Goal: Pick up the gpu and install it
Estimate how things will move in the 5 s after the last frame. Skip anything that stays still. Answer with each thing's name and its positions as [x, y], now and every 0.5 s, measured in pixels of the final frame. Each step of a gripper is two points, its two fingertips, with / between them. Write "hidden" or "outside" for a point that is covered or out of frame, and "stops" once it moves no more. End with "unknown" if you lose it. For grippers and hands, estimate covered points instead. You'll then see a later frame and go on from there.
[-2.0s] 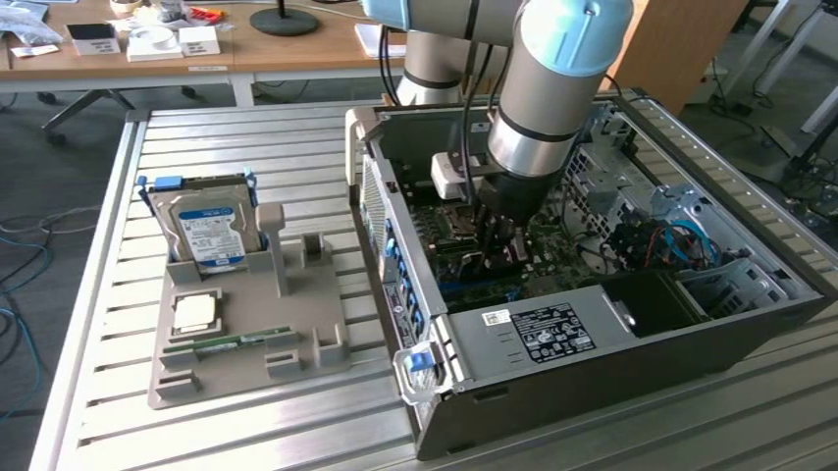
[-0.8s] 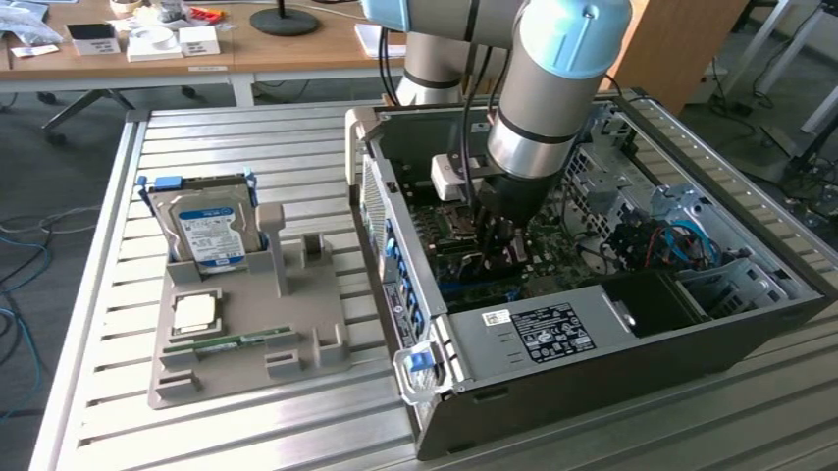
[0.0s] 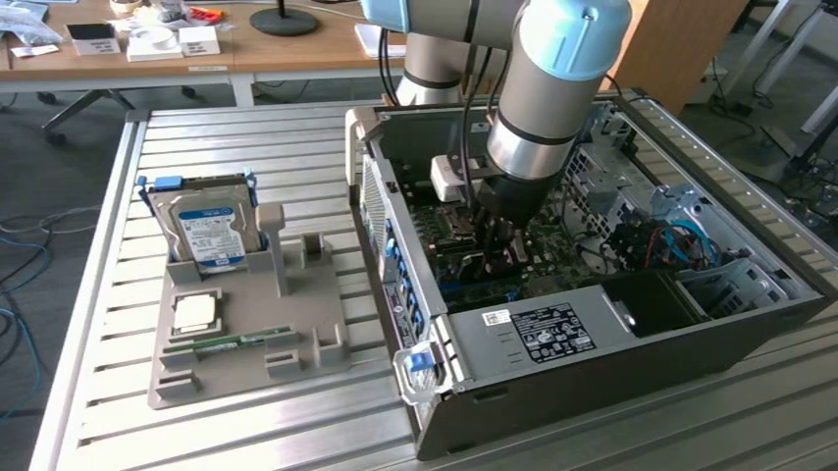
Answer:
gripper: [482, 254]/[488, 268] [480, 249]/[490, 272] [481, 249]/[490, 272] [482, 245]/[491, 268] [483, 239]/[493, 262] [485, 234]/[495, 257] [486, 228]/[496, 251] [488, 222]/[498, 245] stops

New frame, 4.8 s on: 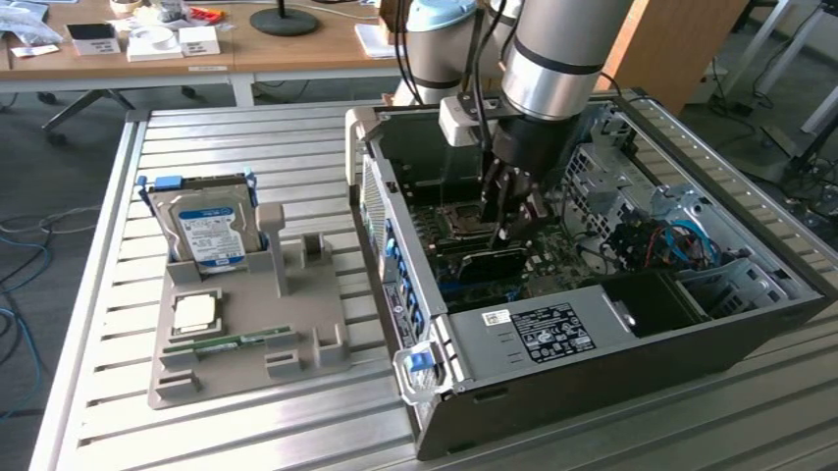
gripper: [490, 216]/[500, 240] [490, 216]/[500, 240] [489, 218]/[500, 242] [487, 223]/[497, 247] [484, 228]/[494, 252] [481, 234]/[491, 257] [479, 236]/[489, 260] [478, 239]/[487, 262] stops

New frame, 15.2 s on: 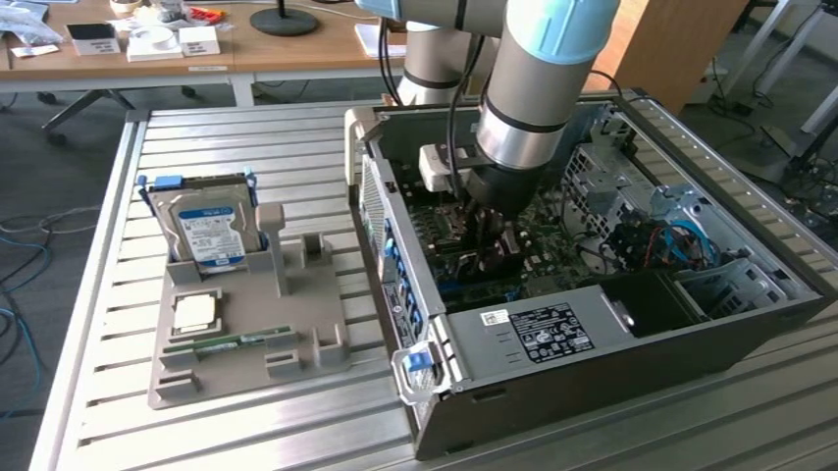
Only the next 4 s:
gripper: [472, 242]/[482, 269] [472, 241]/[482, 268] [474, 235]/[484, 262] [476, 227]/[487, 254] [478, 218]/[490, 245] [481, 209]/[492, 237] stops

